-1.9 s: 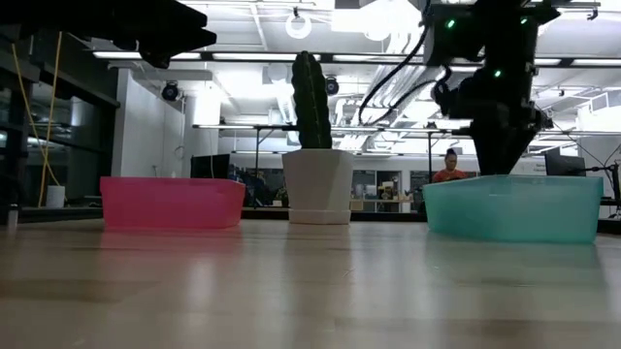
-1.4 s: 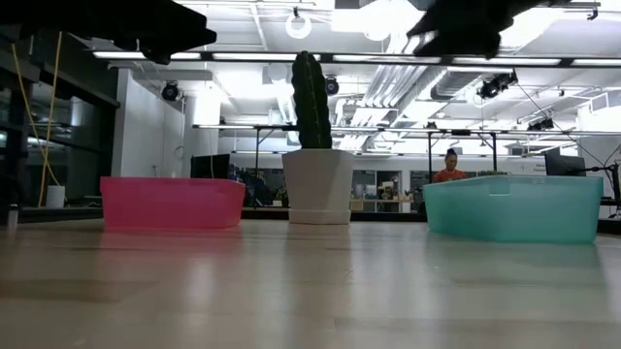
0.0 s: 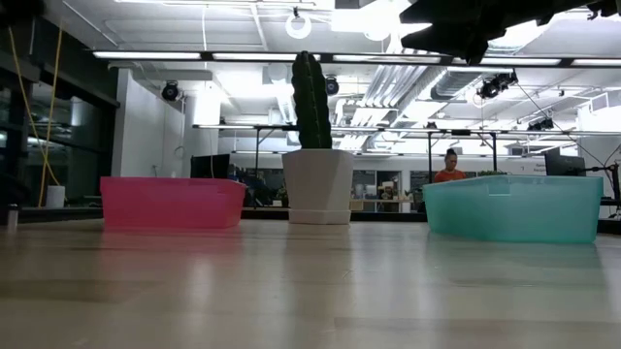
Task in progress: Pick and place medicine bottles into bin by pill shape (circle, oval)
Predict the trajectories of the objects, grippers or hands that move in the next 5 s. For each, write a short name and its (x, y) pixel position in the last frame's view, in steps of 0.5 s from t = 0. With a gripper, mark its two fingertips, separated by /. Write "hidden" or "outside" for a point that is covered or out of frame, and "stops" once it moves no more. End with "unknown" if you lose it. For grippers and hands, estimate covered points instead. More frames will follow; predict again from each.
amber medicine bottle: hidden hidden hidden hidden hidden hidden (163, 10) (191, 65) (206, 93) (210, 100) (212, 105)
robot's left gripper: outside outside outside outside outside outside outside (205, 67)/(200, 64) (212, 85)/(211, 84) stops
robot's right gripper: (399, 20)/(401, 42) (392, 37)/(397, 55) (392, 49)/(398, 66) (393, 50)/(398, 66) (393, 51)/(399, 67) (393, 52)/(399, 68) (394, 55)/(400, 70) stops

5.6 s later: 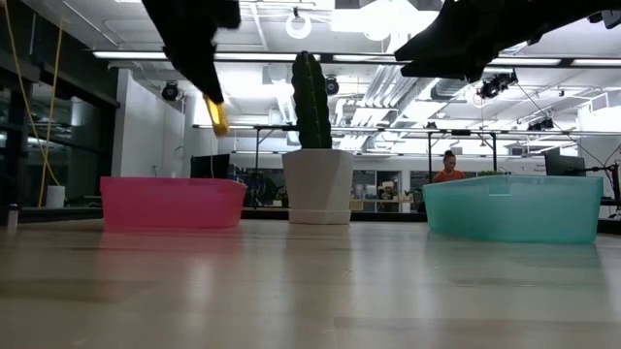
amber medicine bottle: (215, 112) (204, 186) hidden hidden hidden hidden hidden hidden hidden hidden hidden
robot's left gripper: (218, 105)/(219, 105) (206, 178)/(209, 179) (211, 194)/(214, 195) (209, 187)/(212, 189) (220, 144)/(225, 143) (243, 19)/outside (213, 22)/(203, 5) stops
robot's right gripper: (395, 57)/(400, 72) (395, 59)/(401, 73) (395, 60)/(401, 74) (396, 61)/(402, 75) (396, 62)/(402, 76) (396, 62)/(402, 76) (396, 62)/(402, 76) (396, 61)/(401, 75) (396, 57)/(400, 73) (400, 43)/(397, 65) (403, 36)/(397, 61)

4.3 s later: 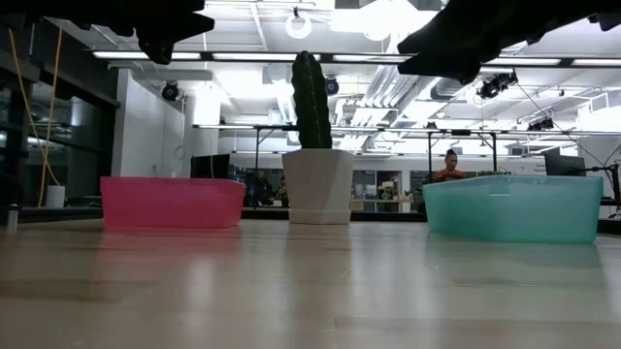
robot's left gripper: (213, 23)/(204, 7) (213, 23)/(204, 7) (213, 23)/(204, 7) (213, 22)/(204, 6) (213, 23)/(204, 6) (214, 23)/(204, 8) (214, 23)/(205, 8) (214, 23)/(205, 8) (214, 23)/(205, 8) (214, 23)/(205, 8) outside
robot's right gripper: (398, 51)/(398, 70) (403, 35)/(397, 61) (406, 29)/(397, 57) outside outside outside outside outside outside outside (337, 36)/(339, 45)

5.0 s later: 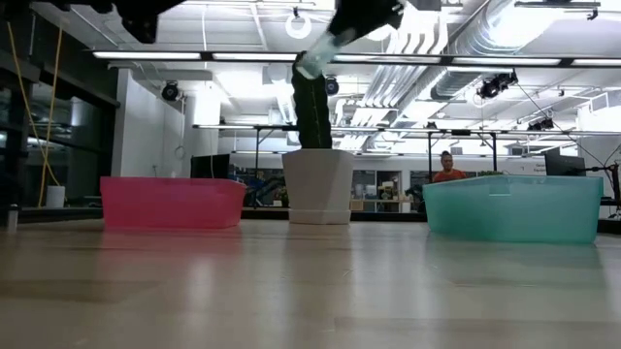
translucent white medicine bottle: (321, 52) (255, 103) (226, 157) (234, 169) (236, 169) (233, 168) (231, 168) (232, 171) hidden hidden hidden
robot's left gripper: outside (171, 9)/outside (174, 17)/(166, 0) (177, 26)/(171, 11) (177, 26)/(171, 11) (177, 26)/(171, 11) (177, 26)/(171, 11) (177, 26)/(171, 11) (177, 26)/(171, 11) (177, 27)/(170, 11) (184, 24)/(178, 8)
robot's right gripper: (337, 36)/(339, 45) (257, 91)/(261, 94) (226, 148)/(231, 149) (238, 163)/(243, 164) (236, 162)/(243, 164) (226, 156)/(234, 159) (225, 155)/(233, 159) (227, 156)/(236, 160) (244, 166)/(255, 169) (300, 169)/(306, 167) (309, 17)/(309, 42)

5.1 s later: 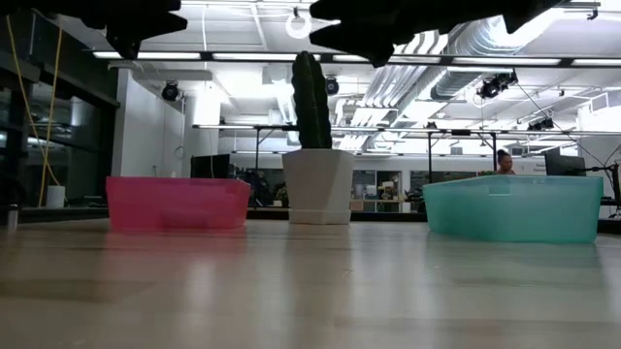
clear bottle with red pills: hidden hidden hidden hidden hidden hidden hidden hidden hidden (164, 100) (243, 78)
robot's left gripper: (187, 23)/(181, 7) (194, 33)/(188, 20) outside outside outside outside outside outside outside (172, 81)/(156, 83) (247, 60)/(238, 60)
robot's right gripper: (311, 13)/(310, 38) (311, 18)/(311, 44) (313, 26)/(312, 50) (315, 32)/(314, 55) (316, 36)/(315, 59) (316, 40)/(315, 61) (317, 42)/(316, 63) (317, 43)/(316, 64) (317, 43)/(316, 64) (321, 37)/(319, 58) outside/(344, 17)

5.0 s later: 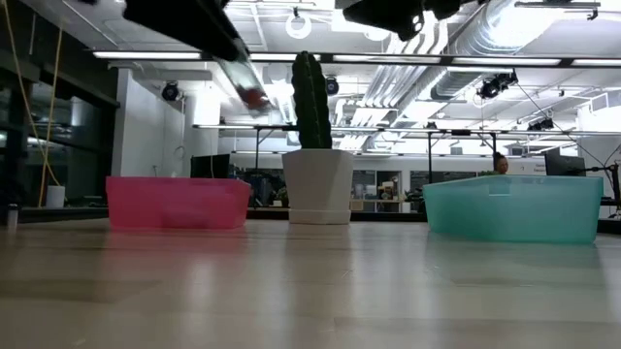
clear bottle with red pills: (243, 78) (359, 128) (464, 145) (479, 181) (471, 190) (471, 196) hidden hidden hidden hidden hidden
robot's left gripper: (247, 60)/(238, 60) (352, 110)/(352, 108) (461, 119)/(470, 118) (463, 164)/(473, 165) (461, 167)/(471, 168) (452, 164)/(469, 165) (384, 106)/(394, 101) (265, 24)/outside outside outside outside
robot's right gripper: outside/(344, 17) outside outside outside outside outside outside outside outside outside outside

